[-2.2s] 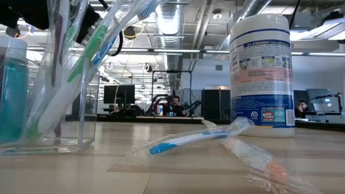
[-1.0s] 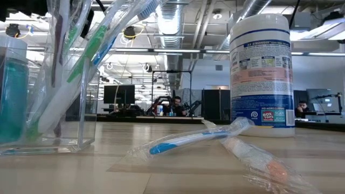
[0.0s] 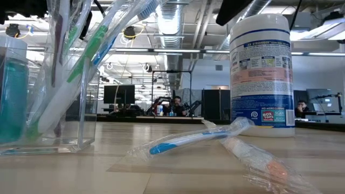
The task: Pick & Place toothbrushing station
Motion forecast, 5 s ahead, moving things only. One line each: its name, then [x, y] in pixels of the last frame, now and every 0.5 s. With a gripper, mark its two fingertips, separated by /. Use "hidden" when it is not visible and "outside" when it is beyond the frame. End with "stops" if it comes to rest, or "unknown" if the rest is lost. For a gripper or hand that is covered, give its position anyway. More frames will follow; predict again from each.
wrapped blue and white toothbrush: [196, 138] [196, 138] [196, 138] [196, 138] [196, 138] [196, 138] [202, 133] [213, 130] [223, 86] [232, 30] hidden
wrapped orange and white toothbrush: [261, 163] [261, 163] [261, 163] [261, 163] [261, 163] [261, 163] [250, 161] [240, 163] stops
robot's right gripper: [221, 22]/[220, 24] [227, 67]/[226, 68] [230, 91]/[225, 91] [228, 101]/[219, 100] [237, 124]/[227, 120] [239, 124]/[228, 121] [239, 151]/[227, 144] [243, 139]/[241, 139] [251, 95]/[250, 95] [265, 45]/[265, 45] [260, 1]/[260, 1]

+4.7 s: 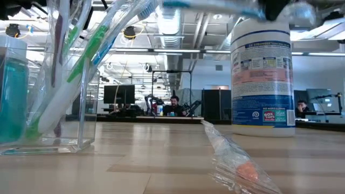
robot's right gripper: [264, 23]/[264, 23] outside outside outside outside outside outside outside outside stops

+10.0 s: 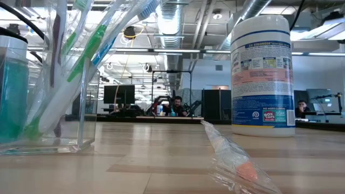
clear holder with toothbrushes: [46, 101] [46, 101] [46, 101] [43, 102] [41, 102] [38, 102] [35, 102] stops
teal mouthwash bottle: [12, 91] [12, 91] [12, 91] [9, 90] [7, 90] [4, 89] stops
robot's right gripper: outside outside outside outside outside outside outside outside outside [219, 34]/[228, 43] [218, 91]/[232, 97]

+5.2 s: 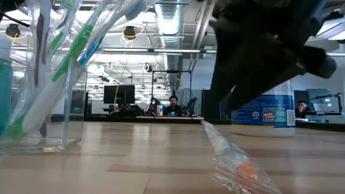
wrapped orange and white toothbrush: [239, 163] [250, 158] [261, 152] [272, 147] [273, 114] [267, 68] [252, 26] hidden hidden hidden hidden
robot's right gripper: [214, 104]/[229, 109] [214, 122]/[228, 127] [222, 151]/[231, 152] [231, 142]/[231, 142] [231, 99]/[231, 99] [230, 52]/[230, 52] outside outside outside outside outside

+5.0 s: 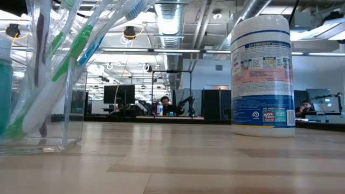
wrapped orange and white toothbrush: hidden hidden hidden hidden hidden hidden hidden [54, 6] [51, 25] [44, 57] [36, 73]
robot's left gripper: outside outside outside outside outside outside outside outside outside outside [67, 9]/[65, 7]

